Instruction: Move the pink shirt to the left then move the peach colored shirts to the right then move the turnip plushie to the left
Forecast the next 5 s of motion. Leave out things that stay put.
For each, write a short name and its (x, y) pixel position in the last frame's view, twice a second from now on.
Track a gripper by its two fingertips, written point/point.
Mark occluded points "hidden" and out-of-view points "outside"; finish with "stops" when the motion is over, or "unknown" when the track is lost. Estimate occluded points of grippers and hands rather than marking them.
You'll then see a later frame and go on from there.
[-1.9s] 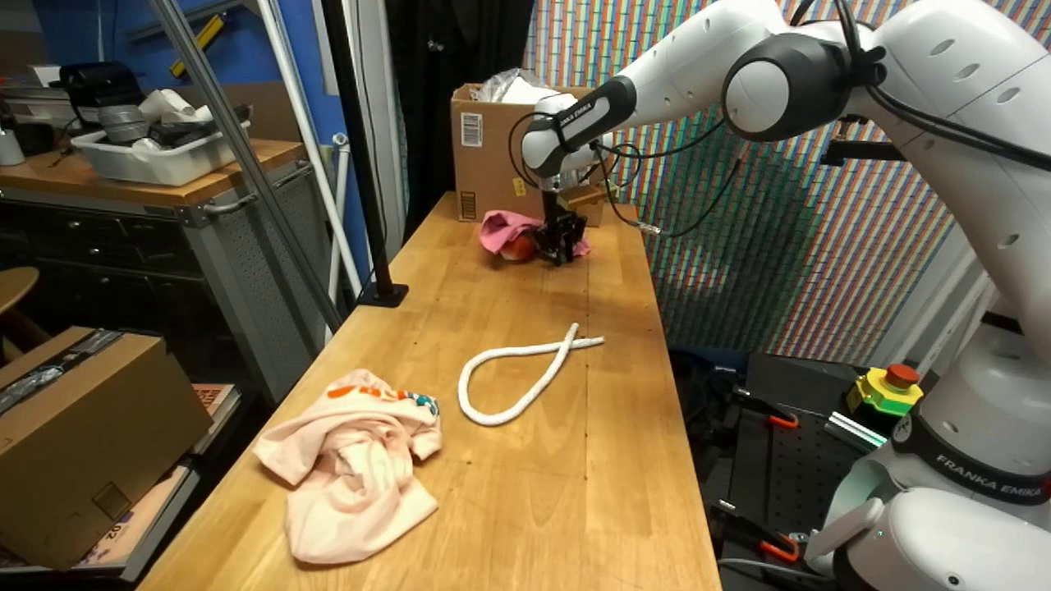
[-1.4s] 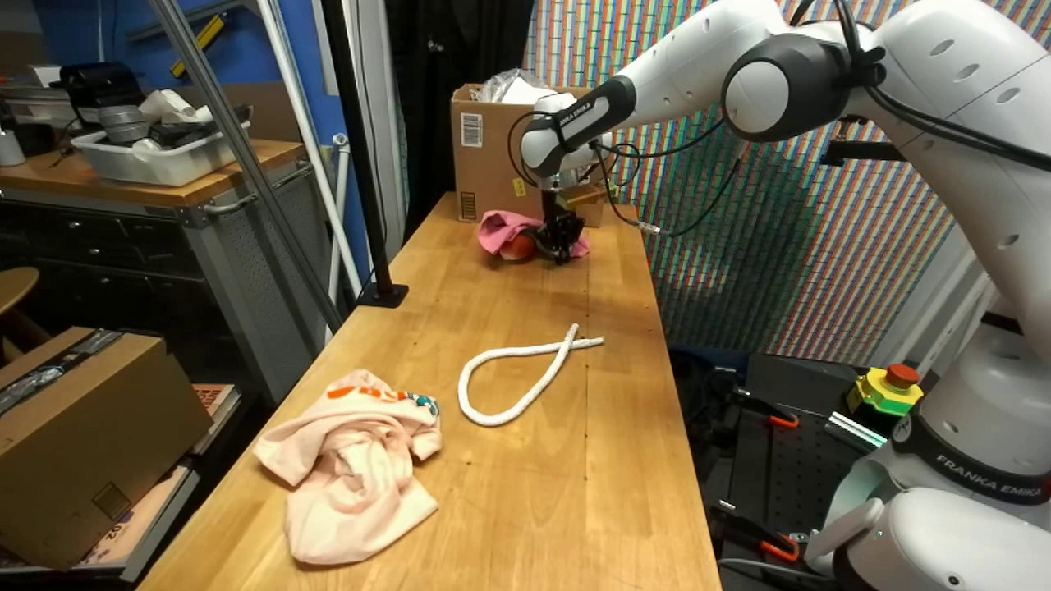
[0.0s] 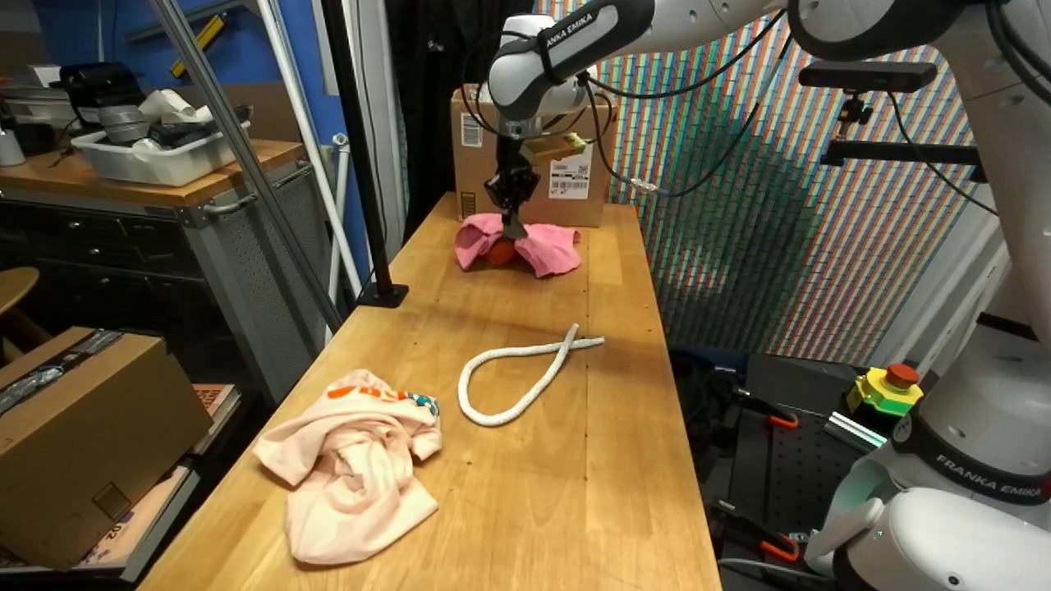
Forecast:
gripper: (513, 221)/(508, 223) (488, 196)/(482, 198) (491, 179)/(486, 181) (522, 213)/(503, 226) (530, 238)/(504, 257) (522, 230)/(499, 251) (501, 222)/(478, 245) (487, 215)/(468, 242) (489, 209)/(472, 237) stops

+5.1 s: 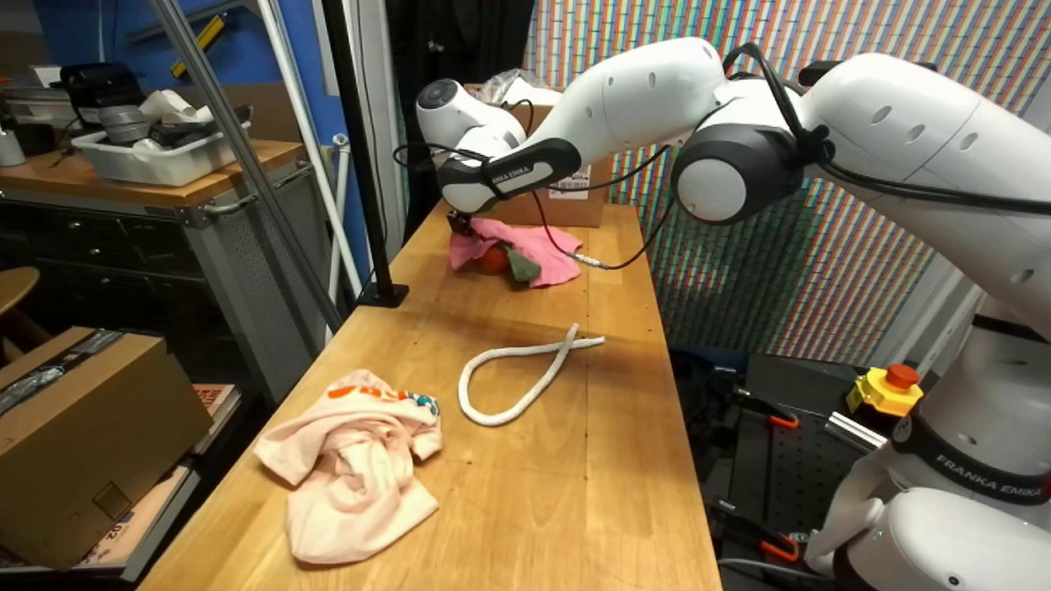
pink shirt: (521, 251) (519, 250) (518, 242) (518, 235) (530, 234) (547, 239) (571, 246) (582, 249) (592, 252) stops
red turnip plushie with green leaves: (509, 263) (509, 261) (507, 258) (504, 254) (507, 253) (514, 253) (523, 255) (527, 255) stops
gripper: (484, 206)/(470, 232) (485, 213)/(480, 222) (483, 208)/(480, 212) (493, 186)/(490, 190) (526, 177)/(522, 181) (562, 186)/(559, 190) (611, 200)/(607, 204) (633, 205)/(629, 209) (600, 219)/(593, 224) (601, 212)/(578, 232) (587, 186)/(560, 215)

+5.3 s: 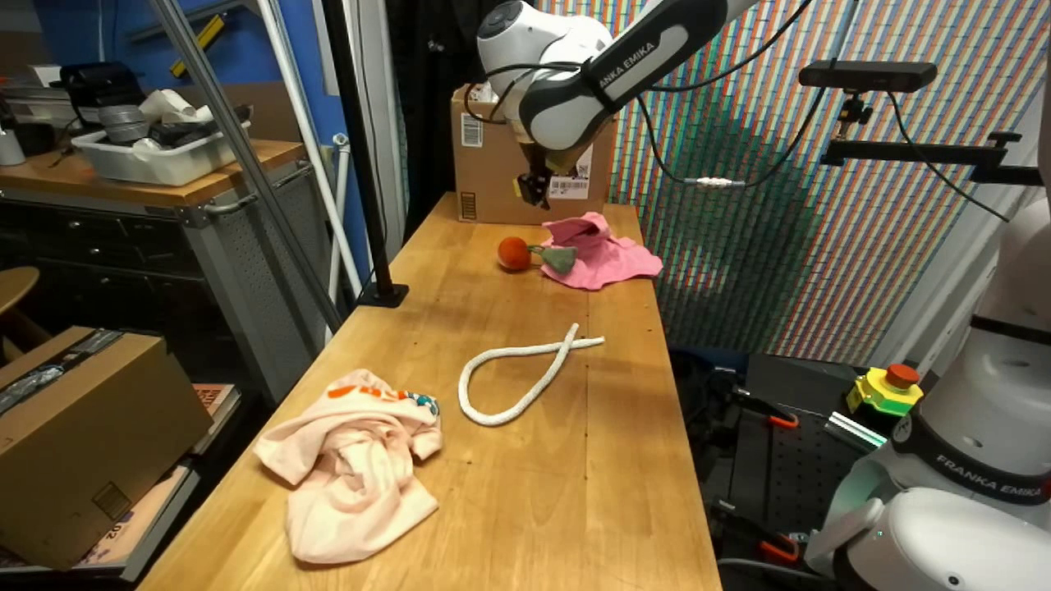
gripper: (571, 173)/(546, 205) (550, 177)/(534, 208) (562, 187)/(560, 212) (556, 183)/(558, 206) (544, 184)/(548, 204) (533, 189)/(536, 206) (528, 201)/(531, 216) (521, 220)/(526, 234) (520, 237)/(525, 251) stops

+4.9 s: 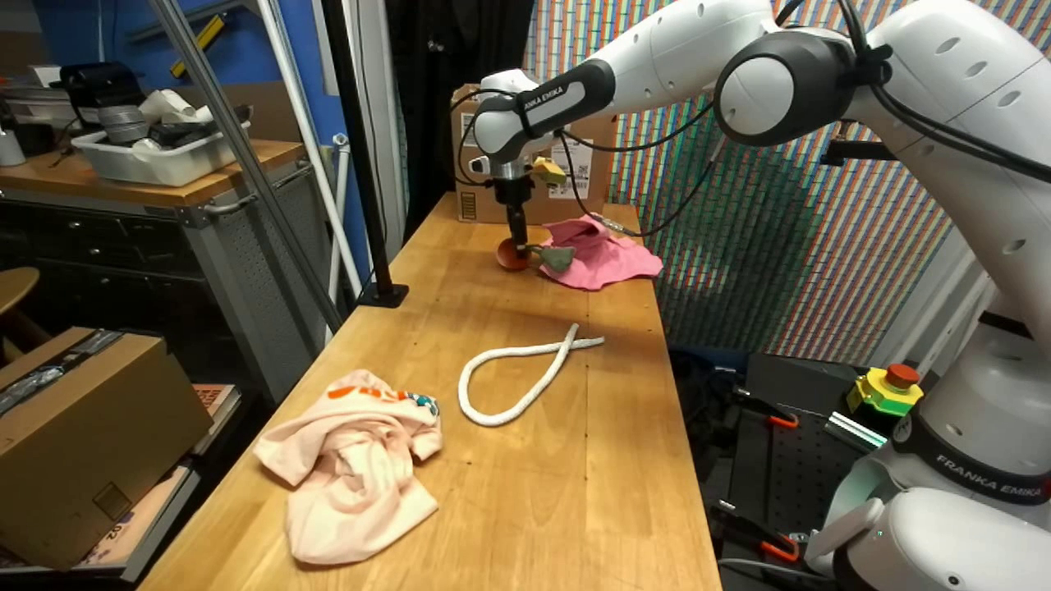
red turnip plushie with green leaves: (532, 256) (532, 254) (534, 254) (535, 255) (537, 256) (534, 255) (516, 247) (492, 235) (474, 240) (461, 258) (450, 274)
gripper: (519, 242)/(524, 257) (521, 243)/(523, 261) (523, 244)/(524, 263) (526, 247)/(525, 261) (526, 252)/(526, 256) (524, 251)/(523, 254) (507, 235)/(506, 238) (482, 218)/(481, 222) (461, 221)/(460, 224) (451, 225)/(447, 229) (457, 216)/(443, 233)

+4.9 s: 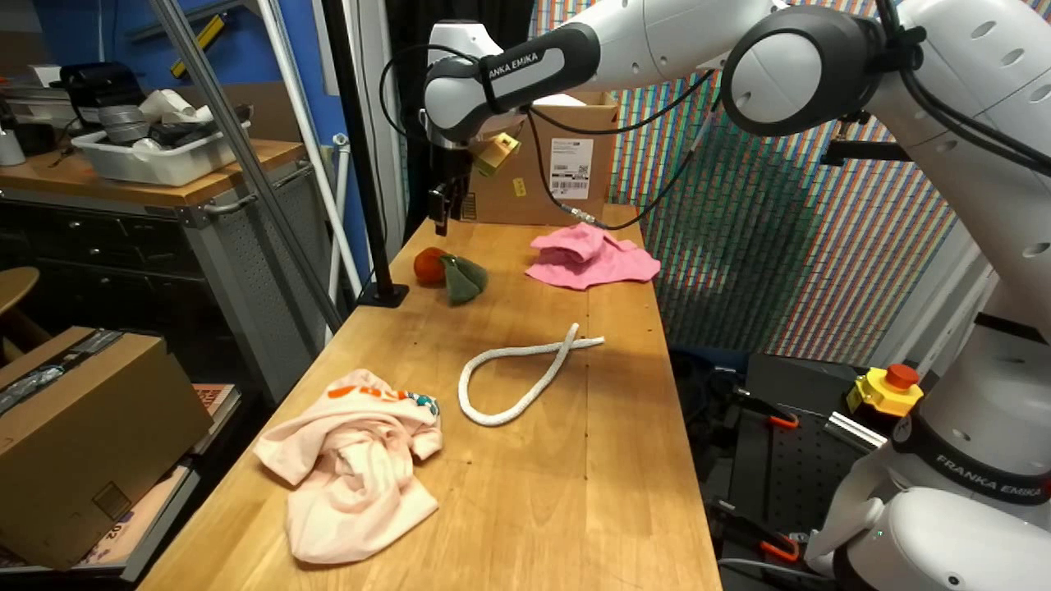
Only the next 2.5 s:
gripper: (456, 218)/(444, 233) (476, 199)/(460, 221) (529, 153)/(523, 171) (573, 100)/(579, 115) (595, 68)/(597, 86) (627, 87)/(623, 107)

